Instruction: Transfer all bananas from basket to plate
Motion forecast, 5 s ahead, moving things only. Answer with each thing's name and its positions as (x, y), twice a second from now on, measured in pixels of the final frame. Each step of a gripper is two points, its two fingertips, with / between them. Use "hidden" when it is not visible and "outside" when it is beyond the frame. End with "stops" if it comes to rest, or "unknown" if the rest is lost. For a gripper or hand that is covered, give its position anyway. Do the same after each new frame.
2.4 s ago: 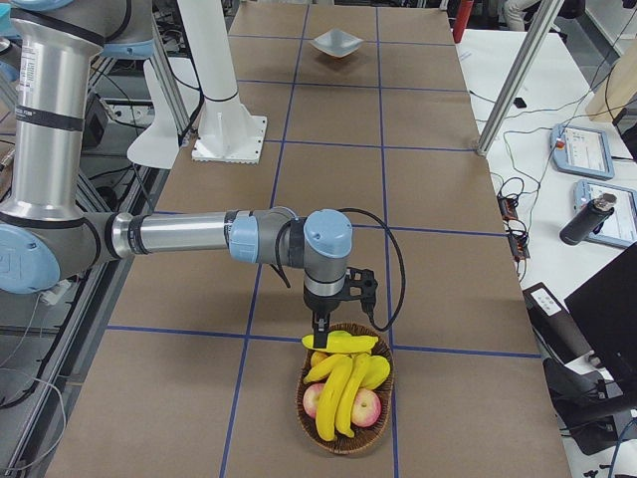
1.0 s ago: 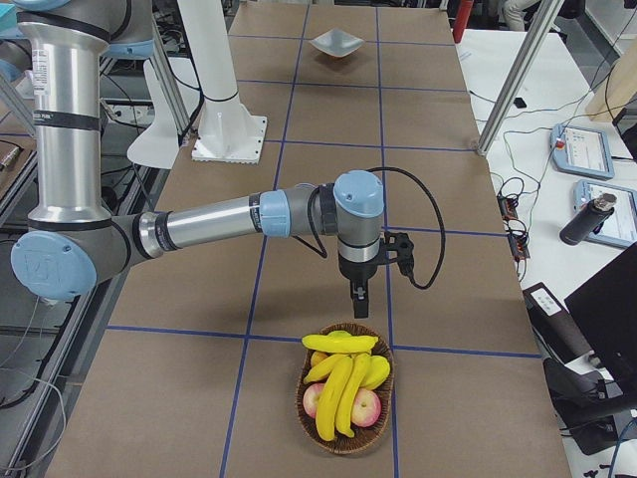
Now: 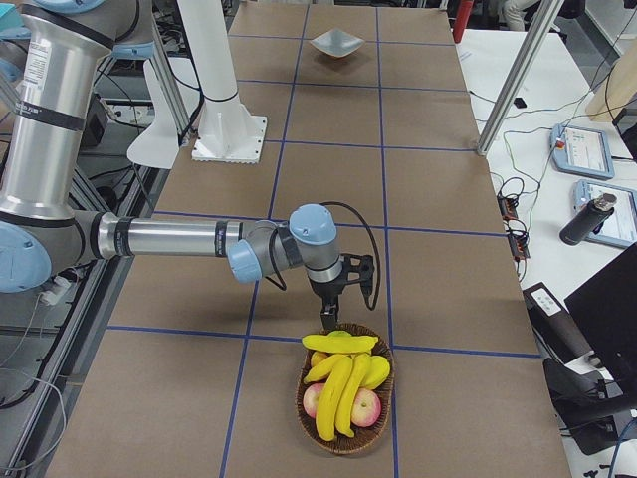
short yellow banana: (340, 344) (340, 344) (340, 344) (340, 344) (341, 343) (343, 340) (345, 336) (369, 305) (395, 272) (408, 235) (415, 196)
robot's right gripper: (340, 292)/(338, 324) (336, 305)/(331, 337) (332, 319)/(327, 349) (326, 324)/(322, 353) (319, 332)/(316, 359) (317, 341)/(316, 356) (320, 338)/(320, 352) (330, 322)/(329, 337) (364, 288)/(366, 302) (398, 234)/(404, 247) (402, 197)/(409, 209)

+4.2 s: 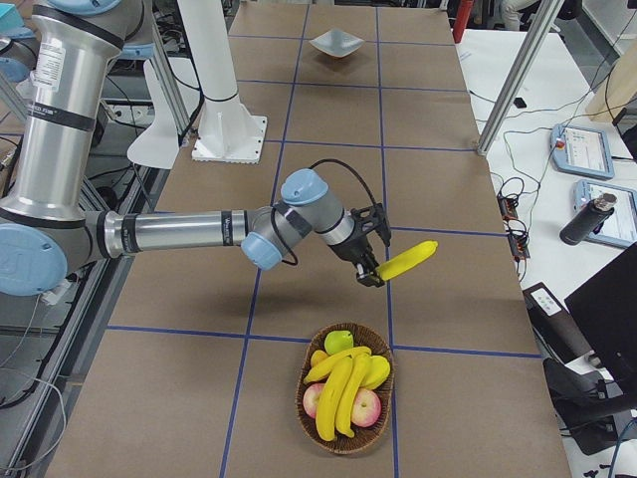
short yellow banana: (403, 262) (410, 223) (417, 184) (413, 149) (399, 116) (386, 94) (374, 79) (369, 70) (366, 65) stops
robot's left gripper: outside outside outside (389, 11)/(381, 8) (384, 29)/(380, 23) (380, 47)/(376, 41) (377, 56)/(379, 47) (376, 62)/(379, 51) (375, 64)/(379, 54) (377, 65)/(379, 59) (377, 64)/(379, 60)
robot's right gripper: (378, 271)/(381, 285) (403, 221)/(409, 233) (401, 188)/(408, 200) (395, 163)/(401, 173) (382, 133)/(387, 143) (368, 104)/(372, 113) (358, 89)/(362, 98) (353, 82)/(356, 91) (352, 78)/(356, 87) (352, 76)/(355, 85) (350, 71)/(354, 81)

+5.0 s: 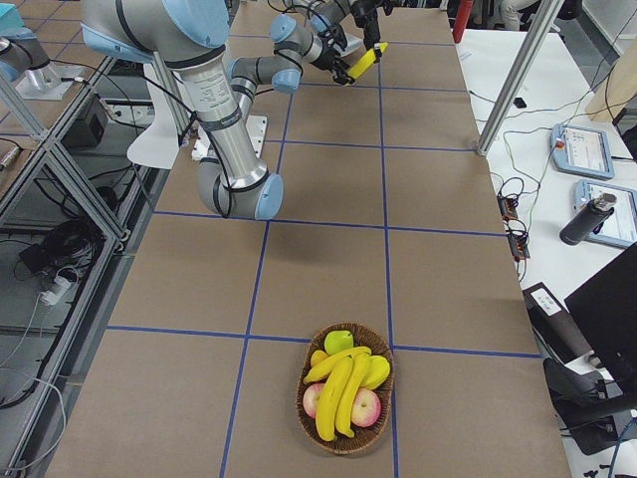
short yellow banana: (364, 63) (365, 62) (366, 61) (366, 56) (358, 41) (352, 28) (348, 22) (348, 22) (345, 26) (341, 33) (339, 38)
robot's left gripper: (377, 64)/(379, 60) (377, 64)/(379, 59) (377, 63)/(378, 59) (377, 61)/(378, 58) (368, 49)/(369, 47) (361, 33)/(361, 32) (355, 28)/(355, 30) (354, 29)/(354, 32) (350, 34)/(349, 38) (347, 38)/(346, 42) (347, 38)/(345, 44)
robot's right gripper: (350, 72)/(354, 81) (341, 63)/(349, 82) (359, 85)/(366, 105) (384, 110)/(393, 131) (406, 150)/(418, 170) (417, 213)/(435, 235) (415, 244)/(436, 267) stops

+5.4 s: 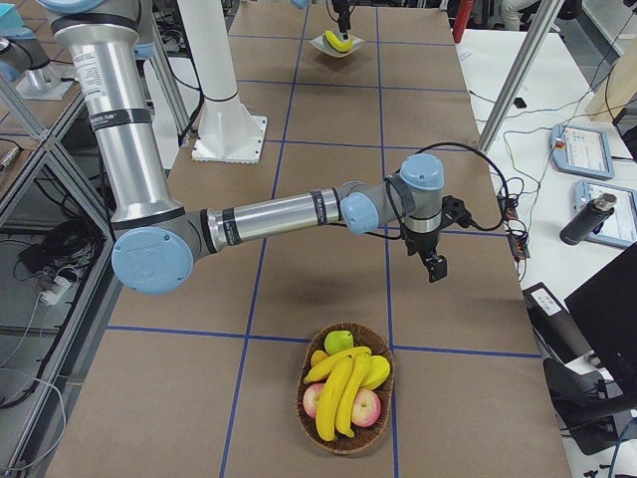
long yellow banana: (331, 397) (331, 397) (331, 397) (331, 397) (331, 397) (331, 397) (331, 397) (331, 395) (330, 392) (344, 388) (360, 378)
robot's right gripper: (414, 253)/(434, 276) (397, 288)/(418, 315) (356, 330)/(380, 359) (318, 366)/(344, 392) (317, 383)/(343, 407) (318, 391)/(341, 412) (317, 394)/(339, 414) (317, 395)/(336, 414) (319, 396)/(333, 410) (331, 390)/(344, 402) (341, 389)/(355, 400)

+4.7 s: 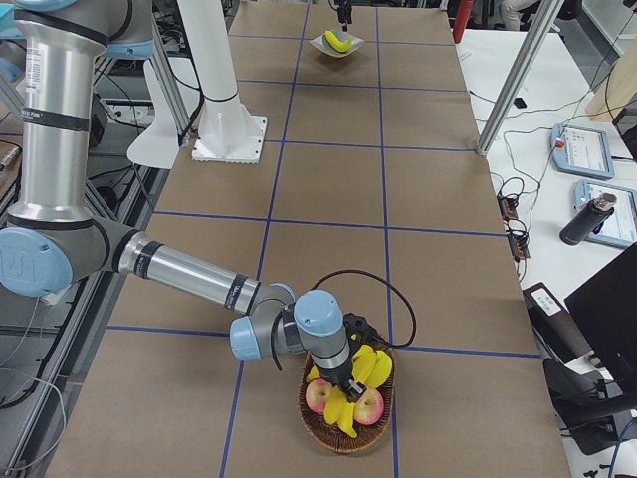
long yellow banana: (349, 386) (367, 371) (386, 355) (413, 308) (417, 229) (406, 170) (386, 127) (368, 96) (357, 81) (352, 72) (346, 64)
robot's left gripper: (350, 29)/(345, 35) (350, 29)/(345, 36) (351, 29)/(346, 36) (358, 30)/(353, 36) (374, 32)/(370, 34) (375, 40)/(372, 36) (367, 47)/(362, 39) (370, 46)/(368, 36) (370, 53)/(370, 42) (366, 57)/(366, 45) (364, 62)/(365, 50)
robot's right gripper: (337, 387)/(350, 399) (345, 388)/(359, 400) (375, 353)/(389, 365) (404, 292)/(416, 306) (407, 221)/(415, 233) (399, 164)/(405, 175) (381, 127)/(386, 137) (360, 100)/(364, 110) (347, 81)/(351, 91) (338, 70)/(342, 80) (336, 65)/(340, 75)

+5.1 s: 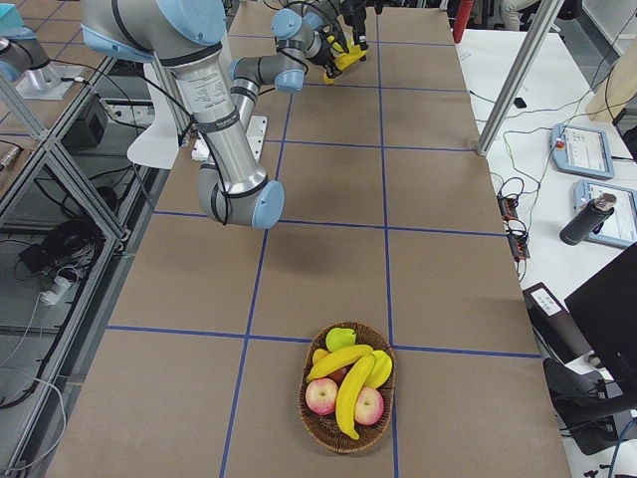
long yellow banana: (344, 62) (344, 61) (344, 60) (344, 60) (344, 60) (344, 60) (341, 54) (334, 43) (329, 34) (331, 32) (333, 30)
robot's left gripper: (363, 63)/(364, 52) (357, 66)/(357, 56) (357, 66)/(357, 60) (357, 65)/(356, 60) (357, 65)/(357, 60) (358, 66)/(357, 60) (352, 61)/(352, 57) (348, 49)/(348, 46) (340, 41)/(341, 41) (342, 36)/(342, 39) (347, 33)/(347, 37)
robot's right gripper: (336, 64)/(340, 74) (336, 63)/(340, 73) (336, 62)/(340, 72) (336, 61)/(340, 72) (333, 54)/(342, 76) (349, 69)/(357, 92) (387, 118)/(396, 140) (406, 185)/(419, 207) (401, 243)/(420, 267) (401, 280)/(423, 306) (401, 284)/(424, 310)

